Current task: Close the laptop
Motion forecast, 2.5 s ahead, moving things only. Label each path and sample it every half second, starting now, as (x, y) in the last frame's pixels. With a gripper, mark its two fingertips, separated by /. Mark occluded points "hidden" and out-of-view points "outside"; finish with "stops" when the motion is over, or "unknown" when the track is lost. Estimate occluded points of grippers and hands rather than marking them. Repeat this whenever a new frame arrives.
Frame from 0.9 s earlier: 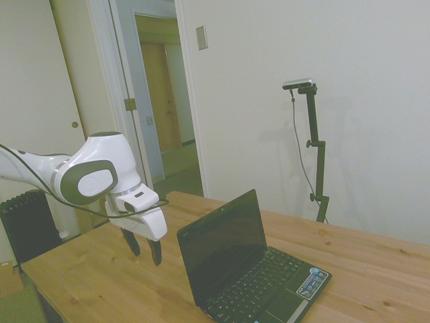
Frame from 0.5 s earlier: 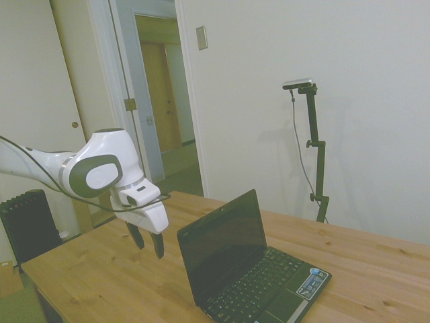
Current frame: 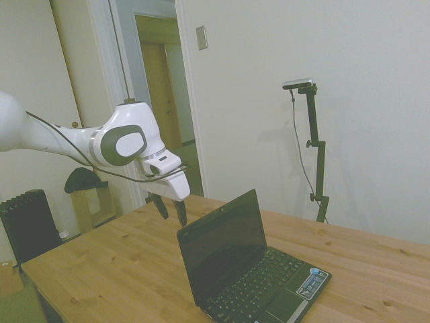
black laptop: (247, 265) (247, 265) (247, 265) (252, 270) (259, 275) (265, 281)
gripper: (183, 222)/(167, 216) (199, 219)/(183, 211) (206, 219)/(195, 213) (203, 219)/(198, 216) (212, 232)/(211, 231) (238, 260)/(238, 260)

